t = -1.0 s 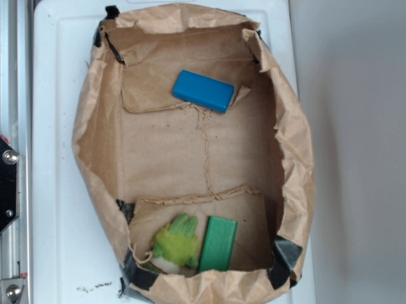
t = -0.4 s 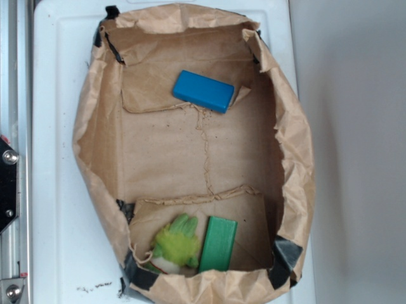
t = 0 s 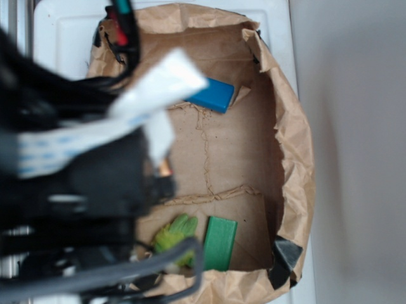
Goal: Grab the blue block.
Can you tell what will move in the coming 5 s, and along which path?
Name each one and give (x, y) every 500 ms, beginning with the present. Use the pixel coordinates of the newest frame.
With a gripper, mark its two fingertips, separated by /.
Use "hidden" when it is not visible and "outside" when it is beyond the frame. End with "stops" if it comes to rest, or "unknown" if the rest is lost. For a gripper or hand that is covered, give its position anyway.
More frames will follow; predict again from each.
black robot gripper: (121, 260)/(117, 158) (184, 235)/(180, 134) (184, 204)/(183, 108) (162, 193)/(163, 98) (162, 191)/(164, 96) (177, 174)/(179, 86) (191, 156)/(194, 75) (205, 139)/(209, 64) (211, 132)/(222, 58) (210, 130)/(221, 59) (206, 123)/(216, 66)

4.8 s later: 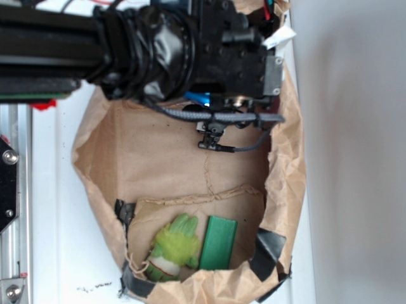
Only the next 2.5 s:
blue block: (203, 91) (203, 91) hidden (193, 94) (176, 98) (147, 101)
black robot gripper: (206, 127)/(217, 62) (206, 117)/(215, 71) (206, 111)/(215, 76) (201, 111)/(209, 79) (186, 118)/(190, 83) (161, 122)/(163, 83)

